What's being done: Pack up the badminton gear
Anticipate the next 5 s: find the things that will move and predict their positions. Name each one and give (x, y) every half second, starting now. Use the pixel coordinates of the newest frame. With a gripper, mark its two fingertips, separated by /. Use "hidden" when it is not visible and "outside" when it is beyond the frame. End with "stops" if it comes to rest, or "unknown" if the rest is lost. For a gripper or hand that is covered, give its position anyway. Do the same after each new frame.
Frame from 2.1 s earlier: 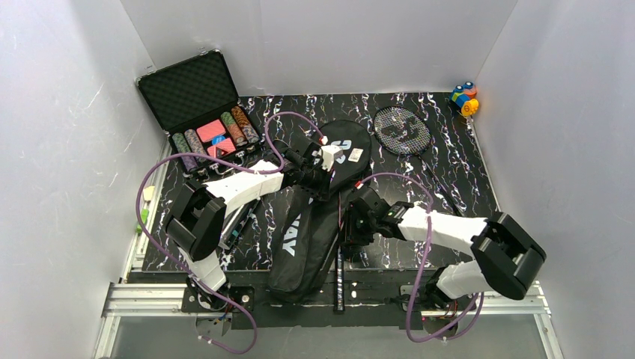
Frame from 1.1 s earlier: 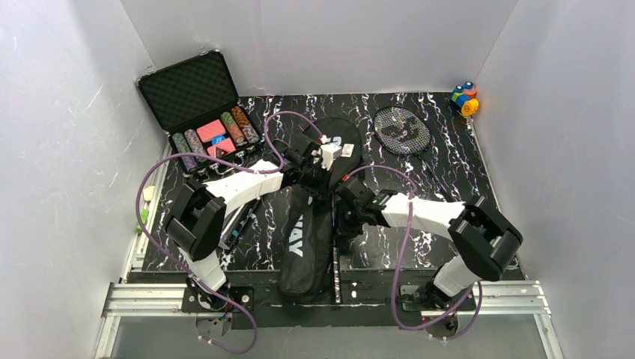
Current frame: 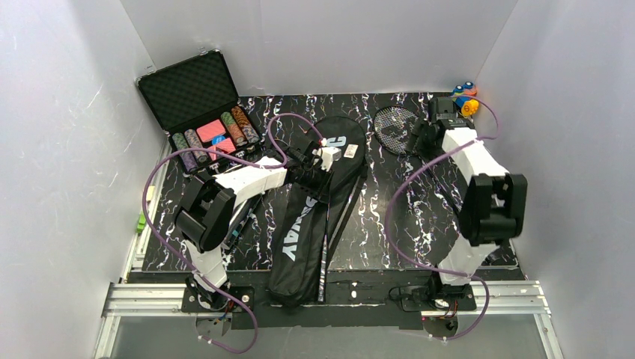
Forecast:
black badminton racket: (436, 182) (436, 182) (430, 182) (415, 188) (398, 204) (386, 232) (376, 265) (361, 265) (350, 256) (336, 237) (332, 232)
left gripper: (323, 200)/(327, 198) (323, 200)/(327, 198) (323, 200)/(327, 198) (323, 199)/(327, 197) (323, 195)/(327, 193) (323, 189)/(327, 187) (324, 183)/(328, 181) (324, 183)/(328, 181) (323, 183)/(327, 181) (322, 188)/(326, 186) (321, 189)/(325, 187)
right gripper: (413, 149)/(425, 155) (417, 155)/(427, 153) (418, 159)/(425, 158) (413, 169)/(418, 169) (396, 189)/(401, 189) (385, 222)/(390, 222) (375, 257)/(380, 257) (357, 251)/(362, 251) (341, 236)/(346, 235) (333, 219)/(339, 220) (332, 233)/(342, 235)

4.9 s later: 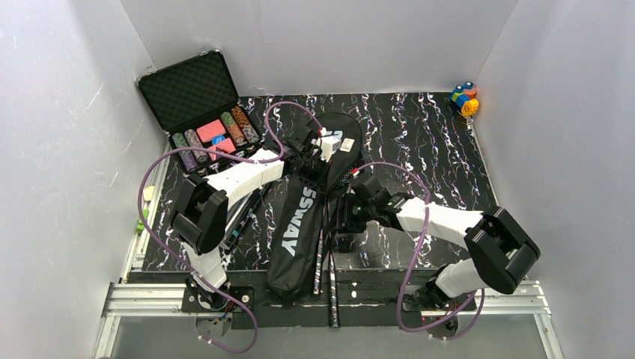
black racket bag: (314, 203) (314, 203) (314, 203) (313, 204) (312, 205) (312, 205) (313, 205) (313, 205) (313, 206) (323, 215) (328, 219)
badminton racket with silvery grip: (325, 205) (325, 205) (325, 205) (325, 206) (323, 207) (320, 208) (320, 208) (321, 208) (321, 210) (330, 219) (334, 224)
black badminton racket: (332, 232) (332, 232) (332, 230) (330, 221) (328, 212) (325, 208) (325, 208) (325, 208) (326, 210) (335, 218) (339, 222)
left gripper: (321, 189)/(325, 187) (321, 189)/(325, 187) (321, 189)/(325, 187) (321, 189)/(325, 187) (320, 190)/(324, 188) (320, 191)/(324, 189) (320, 191)/(324, 189) (320, 191)/(324, 189) (320, 191)/(324, 189) (322, 196)/(334, 183) (332, 219)/(348, 199)
right gripper: (332, 229)/(342, 232) (329, 247)/(339, 249) (328, 246)/(334, 247) (326, 229)/(331, 230) (323, 221)/(328, 222) (323, 216)/(329, 218) (342, 205)/(350, 212) (342, 203)/(349, 210) (343, 202)/(349, 208) (352, 204)/(357, 209) (356, 205)/(361, 208)

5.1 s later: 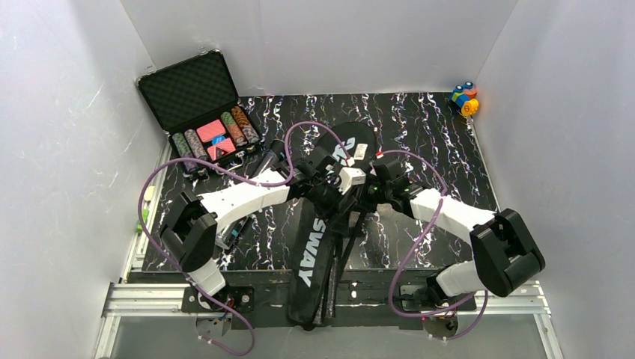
black racket bag: (328, 220) (328, 217) (327, 216) (328, 216) (329, 216) (330, 218) (324, 219) (324, 211) (319, 201) stops
badminton racket with silvery grip: (334, 224) (333, 220) (331, 219) (331, 219) (331, 219) (331, 221) (324, 221) (321, 213) (317, 202) stops
black badminton racket: (339, 222) (337, 217) (335, 216) (335, 216) (334, 217) (334, 219) (327, 221) (324, 214) (320, 203) stops
left gripper: (335, 227)/(352, 206) (334, 220)/(351, 200) (327, 209)/(347, 188) (325, 211)/(343, 191) (330, 228)/(347, 210) (330, 222)/(337, 215) (326, 220)/(331, 217) (321, 214)/(326, 212) (318, 199)/(323, 197) (311, 193)/(316, 192) (311, 193)/(316, 192)
right gripper: (357, 204)/(361, 207) (354, 200)/(358, 203) (348, 199)/(352, 202) (347, 199)/(351, 202) (348, 198)/(352, 201) (350, 198)/(354, 201) (360, 191)/(364, 194) (373, 173)/(377, 177) (367, 168)/(371, 173) (355, 162)/(359, 169) (363, 156)/(369, 165)

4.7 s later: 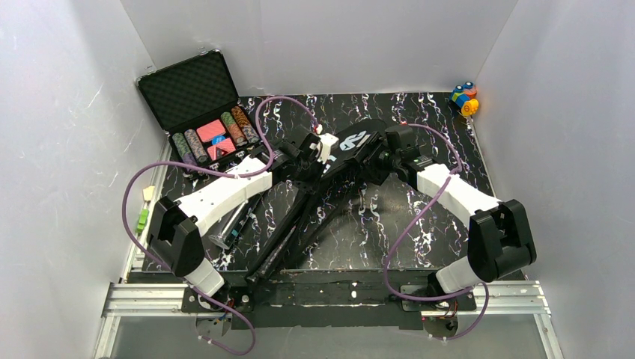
right gripper: (354, 162)/(359, 169) (368, 154)/(373, 164) (362, 146)/(373, 160) (361, 151)/(373, 162) (364, 154)/(371, 159) (367, 157)/(371, 160) (369, 162)/(374, 166) (370, 163)/(377, 169) (371, 164)/(379, 172) (371, 161)/(378, 170) (373, 156)/(378, 165)

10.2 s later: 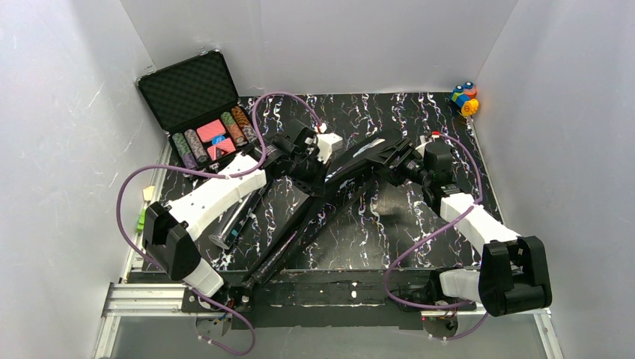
black racket bag: (319, 203) (319, 203) (319, 204) (319, 204) (318, 204) (318, 204) (316, 206) (316, 206) (319, 215) (316, 223) (313, 224)
badminton racket with silvery grip: (317, 205) (317, 205) (317, 206) (317, 206) (317, 206) (316, 206) (315, 209) (315, 209) (319, 217) (319, 225) (318, 226)
black badminton racket: (320, 205) (320, 205) (320, 206) (320, 206) (320, 206) (319, 206) (318, 208) (319, 208) (322, 215) (323, 223) (322, 224)
left gripper: (319, 195)/(323, 194) (318, 195)/(322, 194) (317, 195)/(322, 194) (317, 194)/(322, 194) (317, 194)/(322, 193) (316, 194)/(321, 193) (316, 195)/(321, 194) (315, 195)/(320, 194) (309, 192)/(325, 186) (302, 169)/(318, 163) (308, 169)/(324, 163)
right gripper: (367, 158)/(376, 171) (370, 155)/(378, 168) (370, 152)/(377, 163) (371, 150)/(376, 159) (372, 151)/(377, 159) (372, 155)/(376, 161) (358, 160)/(362, 164) (334, 166)/(338, 171) (328, 179)/(333, 184) (325, 189)/(330, 193) (324, 192)/(329, 196)

